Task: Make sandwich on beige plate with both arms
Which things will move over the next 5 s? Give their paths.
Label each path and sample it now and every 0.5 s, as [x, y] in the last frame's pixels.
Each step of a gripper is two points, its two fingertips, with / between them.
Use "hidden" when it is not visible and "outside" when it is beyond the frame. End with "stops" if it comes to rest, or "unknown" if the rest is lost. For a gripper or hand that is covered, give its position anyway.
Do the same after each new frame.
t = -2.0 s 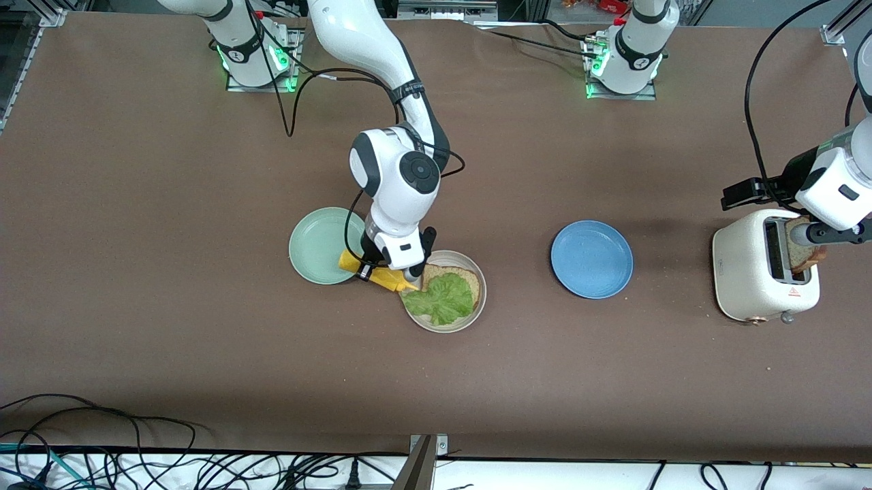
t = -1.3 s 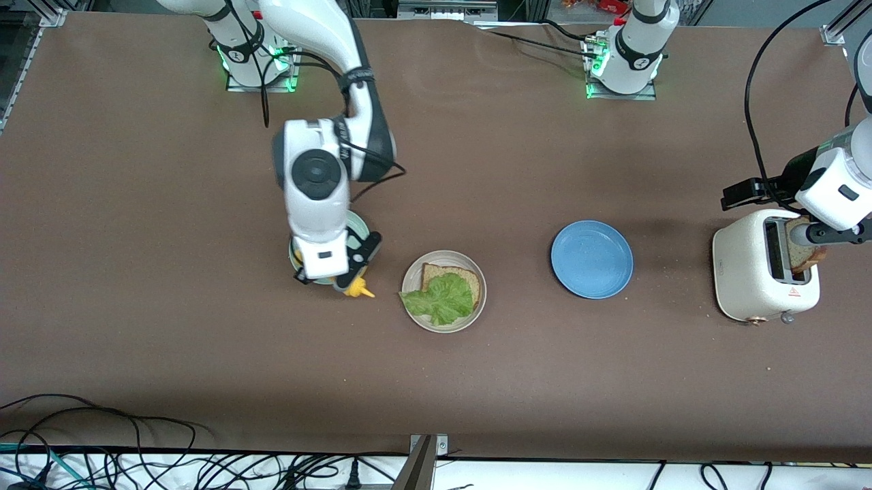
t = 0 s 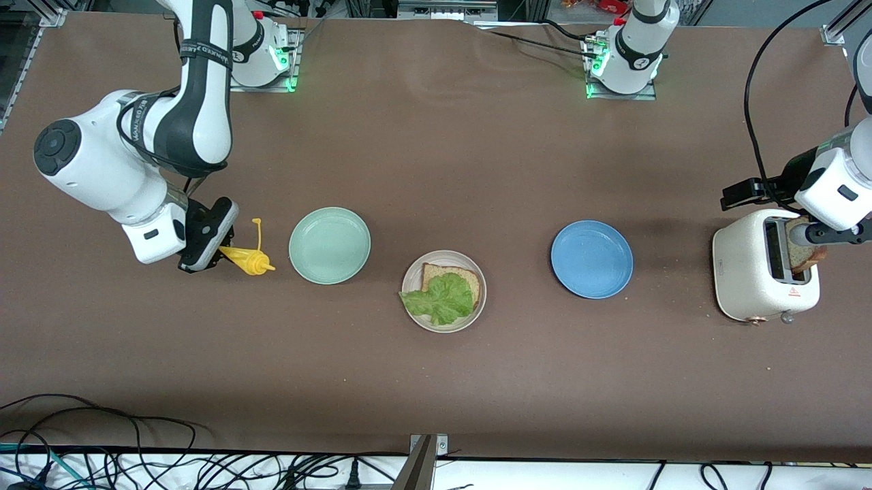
yellow mustard bottle: [243, 259] [222, 263] [201, 267] [187, 267] [195, 256] [203, 246] [207, 238] [209, 233] stops
robot's left gripper: [724, 204]/[776, 200] [724, 204]/[776, 200] [724, 204]/[776, 200] [723, 205]/[774, 202] [723, 205]/[774, 202] [727, 216]/[777, 212] [764, 228]/[813, 229] [781, 233]/[828, 239] [789, 235]/[835, 242] [789, 244]/[818, 248] [806, 241]/[812, 242]
robot's right gripper: [230, 259]/[233, 255] [211, 262]/[214, 258] [203, 272]/[205, 269] [187, 271]/[189, 268] [190, 264]/[192, 260] [211, 251]/[213, 247] [224, 244]/[226, 240] [221, 249]/[227, 232] [187, 251]/[200, 218] [142, 255]/[153, 219] [112, 245]/[127, 211]

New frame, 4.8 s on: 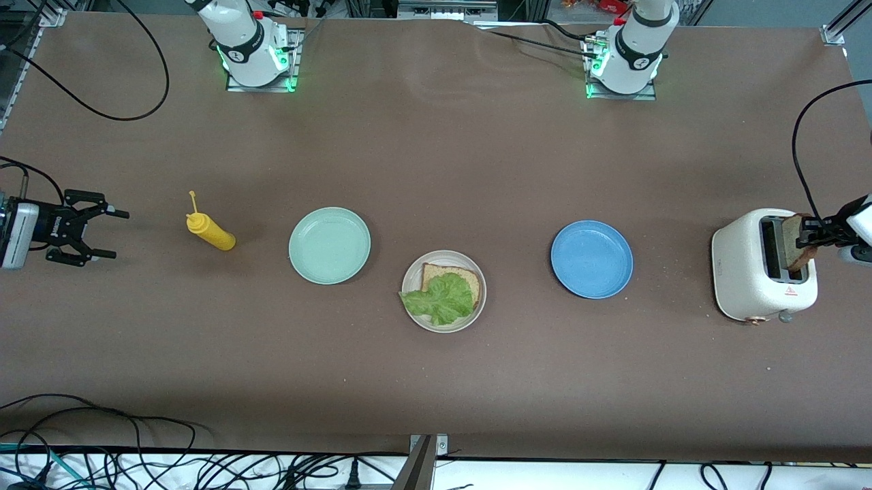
slice of toast: [798, 242] [803, 238] [705, 229] [583, 222] [487, 232] [451, 267] [438, 284] [441, 284] stops
robot's left gripper: [798, 243]/[806, 245] [820, 238]/[825, 239] [723, 230]/[727, 231] [594, 228]/[596, 229] [495, 238]/[498, 239] [466, 272]/[468, 272] [448, 288]/[450, 287] [451, 293]/[460, 289] [492, 307]/[519, 301] [583, 285]/[617, 283] [638, 257]/[682, 259]
robot's right gripper: [117, 253]/[130, 217] [98, 224]/[127, 201] [70, 190]/[118, 196] [33, 168]/[82, 183] [25, 167]/[73, 184] [26, 168]/[73, 186] [23, 174]/[70, 192] [24, 188]/[71, 206] [24, 188]/[71, 206] [30, 189]/[75, 206] [46, 189]/[85, 209]

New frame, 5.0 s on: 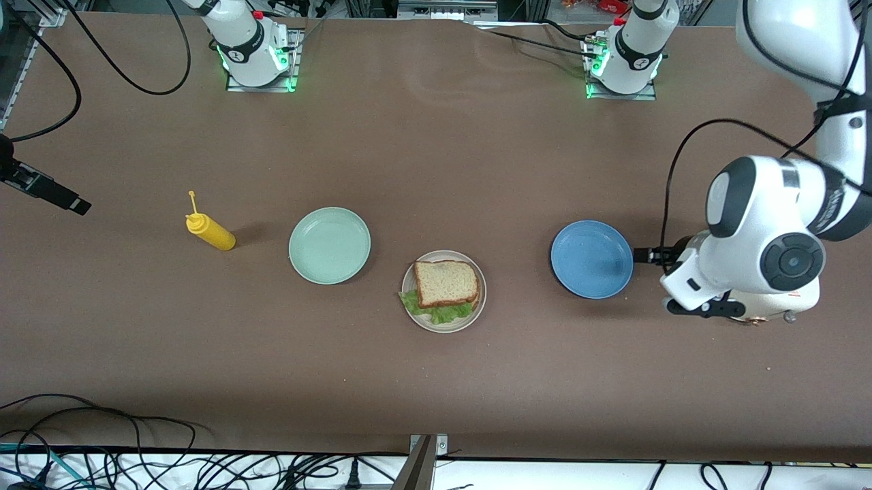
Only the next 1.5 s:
robot's left gripper: [641, 254]/[686, 256] [701, 211]/[752, 209] [735, 141]/[792, 139] [730, 136]/[786, 138]

